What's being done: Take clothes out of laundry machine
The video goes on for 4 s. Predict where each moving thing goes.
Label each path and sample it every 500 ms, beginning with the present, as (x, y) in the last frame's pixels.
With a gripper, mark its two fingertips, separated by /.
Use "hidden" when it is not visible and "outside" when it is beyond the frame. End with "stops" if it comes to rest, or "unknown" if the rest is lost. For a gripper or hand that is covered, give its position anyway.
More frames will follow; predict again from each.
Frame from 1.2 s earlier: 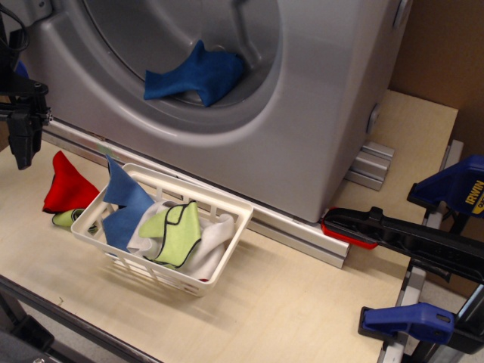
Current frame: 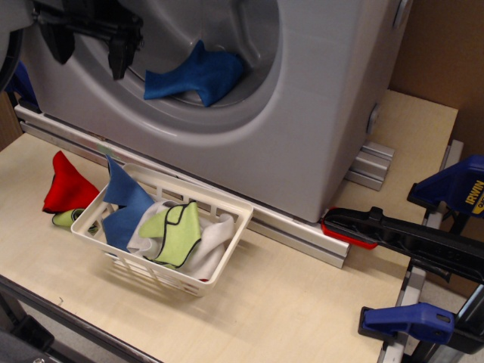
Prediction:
blue cloth: (199, 76) (199, 76) (199, 76) (198, 77) (196, 76) (189, 78) (172, 117) (156, 180) (146, 218)
black robot gripper: (62, 63)/(118, 79) (88, 64)/(138, 75) (137, 61)/(182, 75) (160, 74)/(201, 90) (175, 79)/(207, 95) (170, 79)/(192, 90) (151, 118)/(170, 131) (136, 183)/(156, 198) (127, 222)/(147, 237)

